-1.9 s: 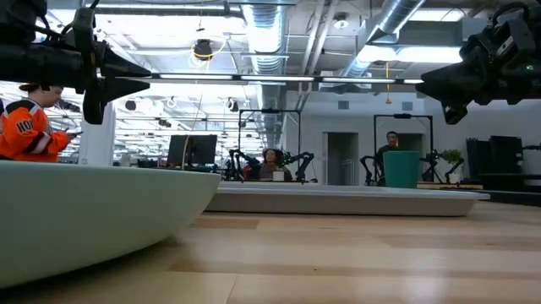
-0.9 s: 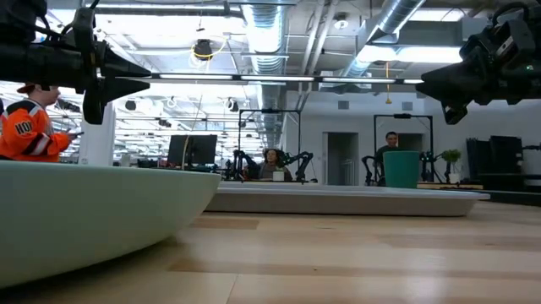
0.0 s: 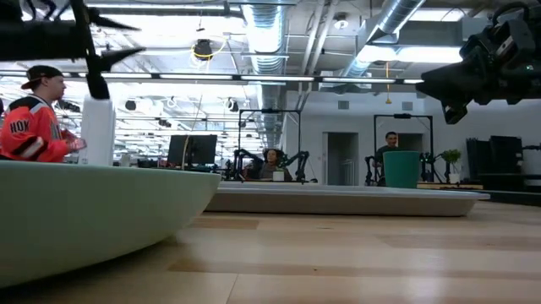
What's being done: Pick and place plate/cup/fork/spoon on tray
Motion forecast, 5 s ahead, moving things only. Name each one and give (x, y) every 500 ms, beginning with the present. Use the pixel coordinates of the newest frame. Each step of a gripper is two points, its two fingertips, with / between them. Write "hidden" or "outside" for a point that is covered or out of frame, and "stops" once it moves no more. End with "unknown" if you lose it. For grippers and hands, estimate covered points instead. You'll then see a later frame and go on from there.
pale green plate: (85, 216) (85, 216) (85, 216) (85, 216) (85, 216) (85, 216) (84, 212) (75, 158) (87, 210) (110, 98) (198, 70)
robot's left gripper: (146, 46)/(143, 31) (153, 25)/(150, 1) outside (82, 55)/(98, 12) (22, 103)/(24, 65) outside outside outside outside outside (145, 90)/(145, 90)
robot's right gripper: (422, 77)/(416, 88) (418, 72)/(414, 87) (422, 37)/(415, 55) (421, 34)/(413, 61) (419, 43)/(412, 69) (419, 43)/(412, 69) (419, 43)/(412, 69) (419, 43)/(412, 69) (418, 46)/(412, 72) (418, 47)/(412, 73) (417, 51)/(411, 78)

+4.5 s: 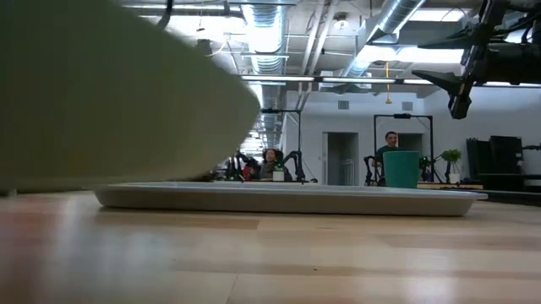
pale green plate: (103, 103) (194, 65) (238, 132) (217, 154) (214, 167) (212, 179) (212, 183) stops
robot's left gripper: outside (137, 89)/(137, 89) (172, 121)/(172, 121) (158, 141)/(158, 141) (136, 166)/(136, 166) (145, 167)/(149, 166) (149, 154)/(166, 147) (227, 90)/(241, 76) (238, 80)/(250, 66) (240, 79)/(252, 66) (246, 75)/(257, 62)
robot's right gripper: (418, 47)/(412, 73) (417, 51)/(411, 77) (417, 51)/(411, 77) (416, 52)/(411, 78) (416, 52)/(411, 78) (416, 52)/(411, 78) (419, 39)/(413, 66) (422, 49)/(428, 68) (407, 47)/(420, 60) (409, 83)/(427, 87) (433, 110)/(453, 110)

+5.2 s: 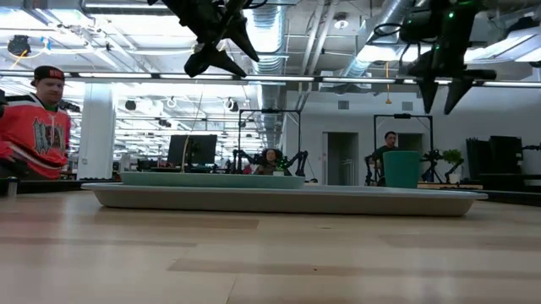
teal cup: (402, 173) (402, 173) (402, 173) (401, 170) (387, 153) (341, 141) (313, 159) (312, 169) stops
robot's left gripper: (246, 75)/(257, 62) (246, 75)/(257, 62) (246, 76)/(257, 63) (246, 76)/(257, 63) (246, 76)/(257, 64) (231, 90)/(241, 79) (222, 96)/(233, 87) (222, 96)/(233, 87) (224, 95)/(235, 85) (264, 110)/(275, 97) (284, 135)/(297, 125)
robot's right gripper: (423, 115)/(443, 117) (411, 139)/(430, 141) (407, 159)/(425, 160) (416, 161)/(417, 161) (396, 132)/(397, 132) (350, 132)/(351, 132) (323, 148)/(325, 148) (317, 147)/(327, 150) (315, 104)/(330, 113) (346, 52)/(358, 65) (351, 44)/(362, 57)

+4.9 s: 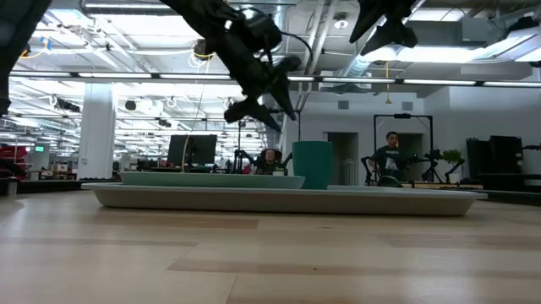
teal cup: (312, 169) (312, 169) (308, 164) (292, 145) (236, 113) (201, 138) (199, 158) (198, 166) stops
robot's left gripper: (280, 130)/(293, 120) (283, 148)/(296, 140) (287, 154)/(293, 150) (286, 139)/(286, 139) (221, 94)/(221, 94) (188, 128)/(188, 128) (189, 151)/(189, 151) (186, 152)/(186, 152) (183, 153)/(188, 153) (181, 143)/(196, 142) (184, 127)/(200, 122)
robot's right gripper: (351, 43)/(362, 56) (352, 43)/(363, 56) (352, 43)/(363, 56) (352, 43)/(363, 57) (360, 48)/(371, 61) (358, 48)/(369, 61) (358, 47)/(369, 60) (358, 47)/(369, 60) (358, 47)/(369, 60) (358, 47)/(369, 60) (362, 36)/(372, 53)

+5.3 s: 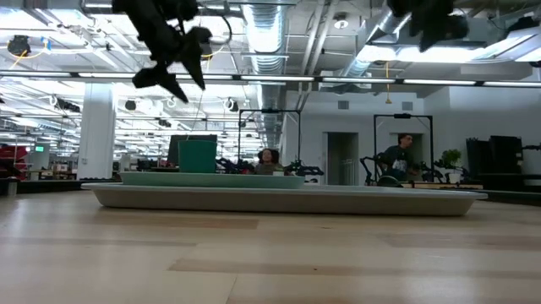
metal fork: hidden hidden hidden hidden hidden hidden (505, 114) (444, 134) (343, 166) (336, 175) (338, 180)
robot's left gripper: (189, 102)/(204, 91) (206, 41)/(215, 21) (209, 35)/(218, 14) (209, 36)/(217, 16) (208, 38)/(217, 18) (207, 38)/(216, 19) (206, 40)/(215, 22) (201, 47)/(211, 28) stops
robot's right gripper: (415, 35)/(425, 53) (507, 19)/(523, 35) outside outside outside outside outside (414, 140)/(414, 140) (341, 169)/(343, 169) (337, 178)/(340, 179) (340, 183)/(344, 184)

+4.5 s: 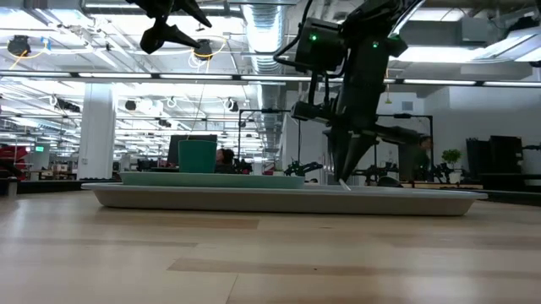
metal fork: (336, 175) (338, 180) (336, 181) (333, 184) (331, 187) stops
robot's left gripper: (201, 47)/(211, 29) (201, 47)/(211, 29) (201, 47)/(211, 29) (201, 47)/(211, 29) (201, 47)/(211, 29) (201, 47)/(211, 30) (201, 47)/(211, 29) (205, 51)/(215, 33) (208, 56)/(218, 39) stops
robot's right gripper: (337, 178)/(340, 179) (340, 183)/(344, 184) (338, 185)/(341, 186) (340, 197)/(345, 198) (333, 194)/(352, 198) (359, 136)/(381, 142) outside outside outside outside outside

